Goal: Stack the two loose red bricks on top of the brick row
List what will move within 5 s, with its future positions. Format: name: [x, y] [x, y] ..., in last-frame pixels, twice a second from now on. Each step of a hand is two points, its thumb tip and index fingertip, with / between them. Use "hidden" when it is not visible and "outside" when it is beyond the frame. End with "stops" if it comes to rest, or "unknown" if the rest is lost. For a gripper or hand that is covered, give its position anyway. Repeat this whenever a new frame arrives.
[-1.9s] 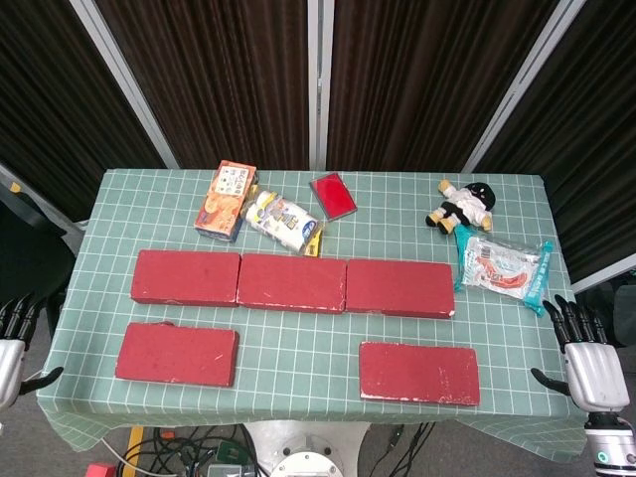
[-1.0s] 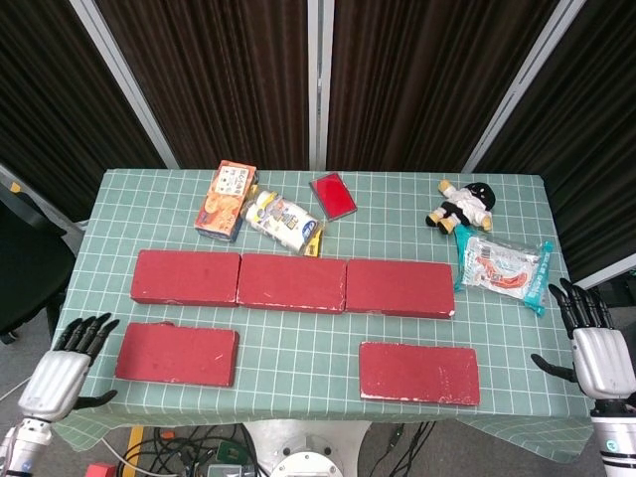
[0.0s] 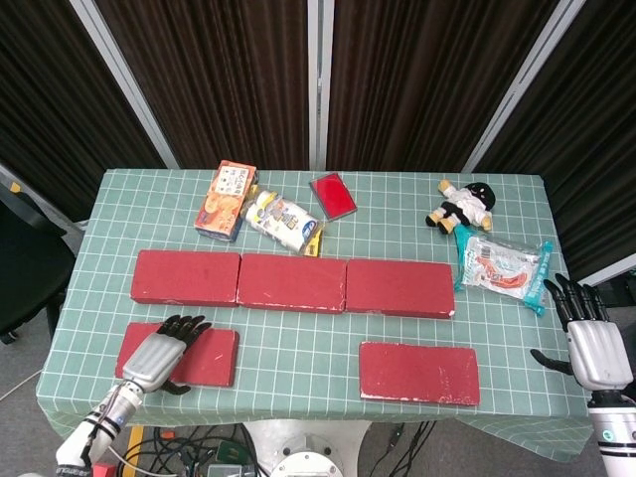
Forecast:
red brick: [177, 355] [178, 352] [178, 351] [181, 341] [196, 300] [210, 277] [214, 271] [217, 273] stops
left robot hand: [190, 389]/[211, 324] [192, 384]/[211, 321] [193, 382]/[211, 320] [196, 373]/[215, 312] [208, 332]/[230, 272] [222, 306]/[244, 249] [229, 298]/[247, 241] [234, 299]/[250, 242] stops
right robot hand: [531, 351]/[545, 281] [531, 351]/[545, 281] [532, 350]/[547, 281] [535, 348]/[552, 279] [538, 342]/[559, 271] [538, 338]/[564, 267] [541, 338]/[567, 268] [544, 339]/[570, 268] [542, 340]/[568, 269] stops

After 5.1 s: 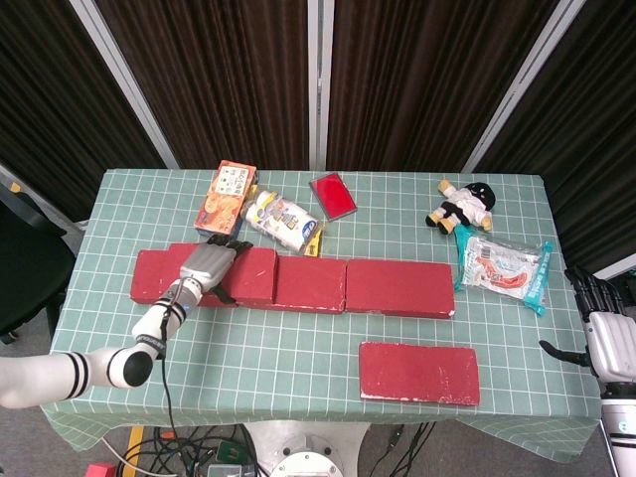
left robot hand: [235, 301]/[252, 244] [237, 303]/[253, 246] [235, 302]/[251, 245] [236, 303]/[253, 244] [237, 302]/[254, 242] [232, 303]/[249, 242] [163, 302]/[176, 235] [112, 340]/[110, 271] [94, 351]/[86, 281] [85, 353]/[76, 283] [85, 357]/[75, 286]
right robot hand: [540, 343]/[565, 270] [542, 342]/[567, 270] [539, 342]/[565, 271] [539, 342]/[565, 272] [542, 343]/[567, 271] [541, 344]/[567, 273] [525, 355]/[535, 278] [459, 393]/[440, 320] [436, 406]/[413, 337] [429, 405]/[407, 340] [423, 394]/[404, 330]

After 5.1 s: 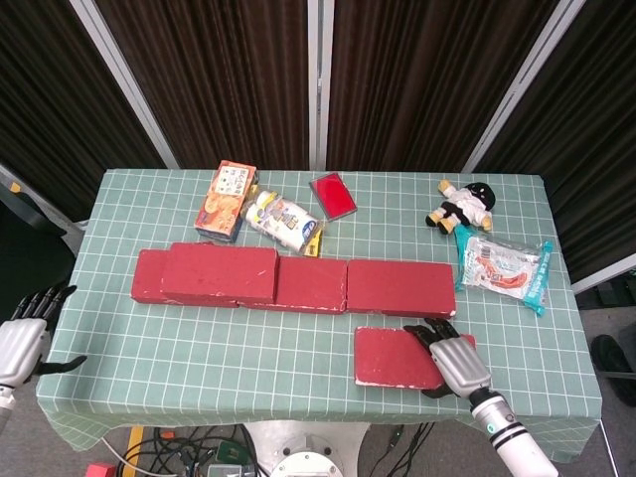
red brick: [414, 359] [386, 300] [353, 271] [339, 278] [333, 279] [331, 278] stops
left robot hand: [85, 358]/[75, 287] [82, 359]/[71, 288] [81, 357]/[69, 287] [82, 356]/[70, 286] [85, 357]/[74, 288] [90, 358]/[81, 289] [91, 358]/[83, 289] [92, 359]/[84, 290] stops
right robot hand: [422, 392]/[403, 327] [394, 332]/[374, 268] [362, 299]/[343, 240] [348, 304]/[330, 246] [341, 307]/[323, 248] [338, 307]/[322, 248] [337, 307]/[321, 248] [335, 307]/[320, 248] [335, 308]/[320, 248] [344, 307]/[329, 243] [383, 310]/[371, 242]

